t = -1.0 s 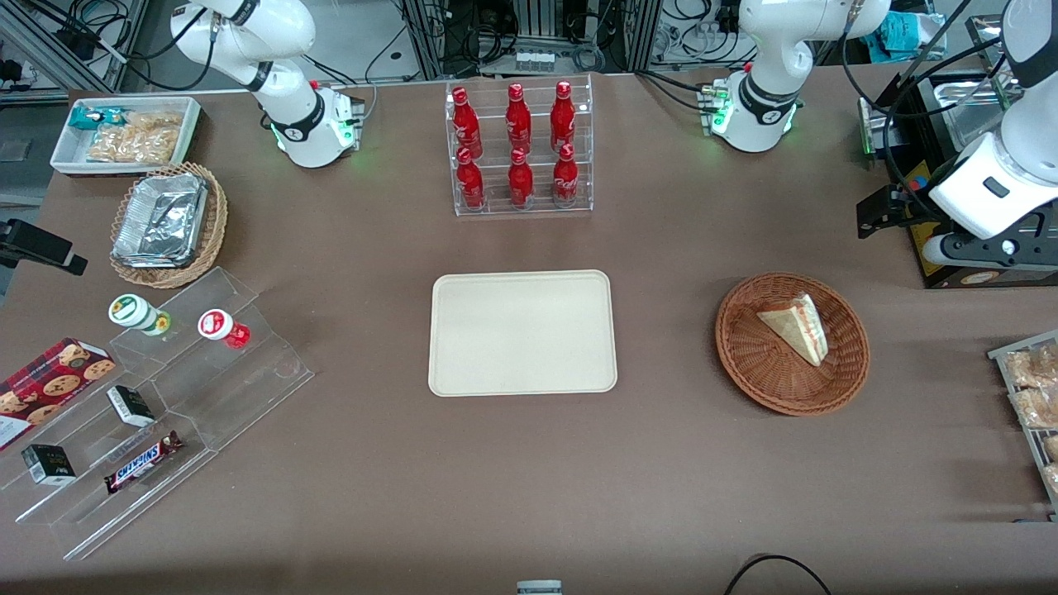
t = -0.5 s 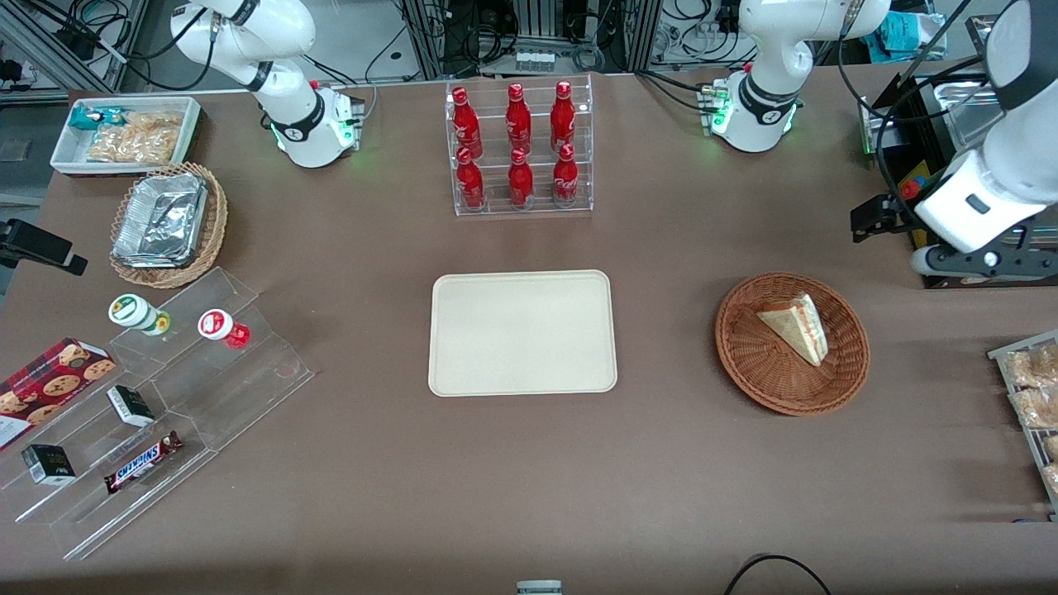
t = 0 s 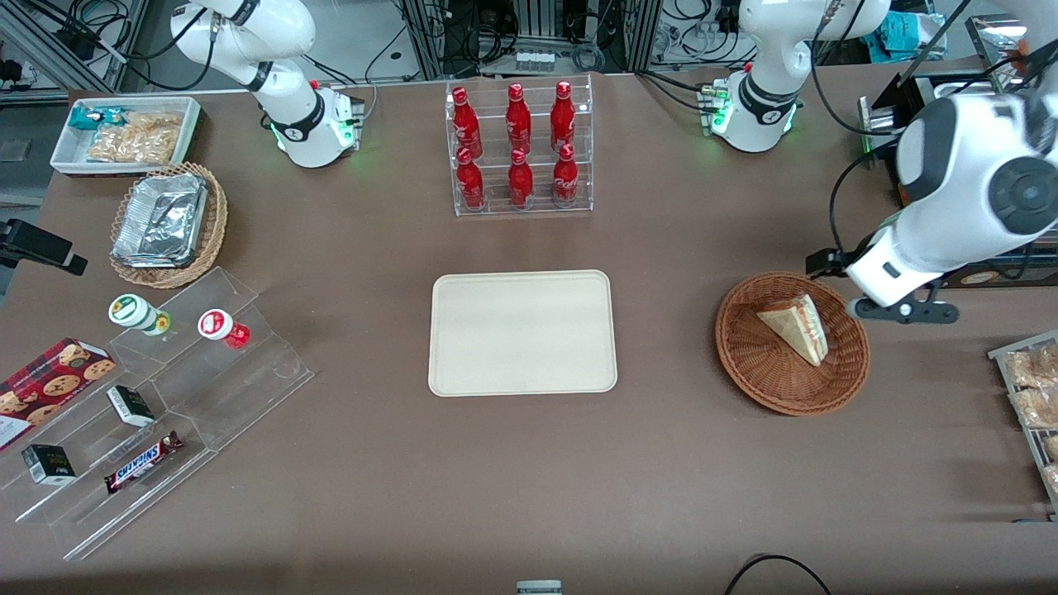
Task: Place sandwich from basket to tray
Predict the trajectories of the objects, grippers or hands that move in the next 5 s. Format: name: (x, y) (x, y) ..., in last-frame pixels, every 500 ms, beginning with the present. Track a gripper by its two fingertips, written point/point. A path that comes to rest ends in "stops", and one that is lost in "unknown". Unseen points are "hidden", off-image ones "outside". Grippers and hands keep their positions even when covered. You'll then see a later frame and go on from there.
triangular sandwich: (797, 327) (797, 327) (797, 327) (797, 327) (799, 330) (795, 329) (734, 329) (629, 338) (568, 337) (521, 336) (519, 332)
gripper: (815, 275)/(871, 278) (800, 296)/(848, 289) (800, 318)/(832, 289) (795, 330)/(816, 294) (786, 325)/(798, 305) (792, 315)/(796, 309) (732, 312)/(739, 309) (623, 314)/(630, 313) (541, 312)/(548, 311) (519, 317)/(526, 315) (513, 315)/(524, 312)

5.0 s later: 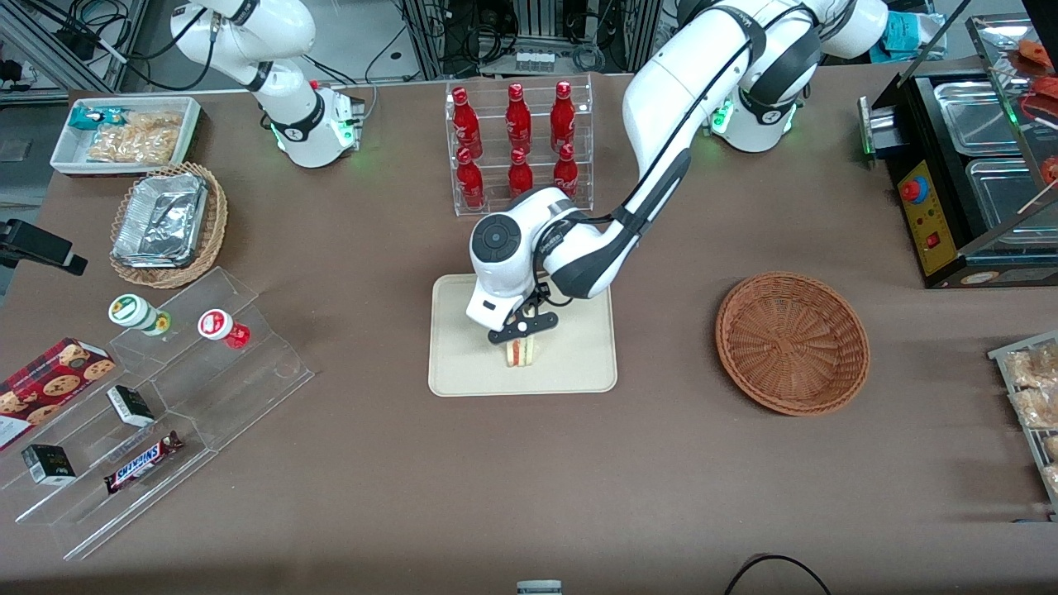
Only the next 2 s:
gripper: (513, 315)/(524, 312) (495, 318)/(536, 304) (550, 316)/(594, 293) (638, 310)/(686, 290) (730, 268)/(784, 254)

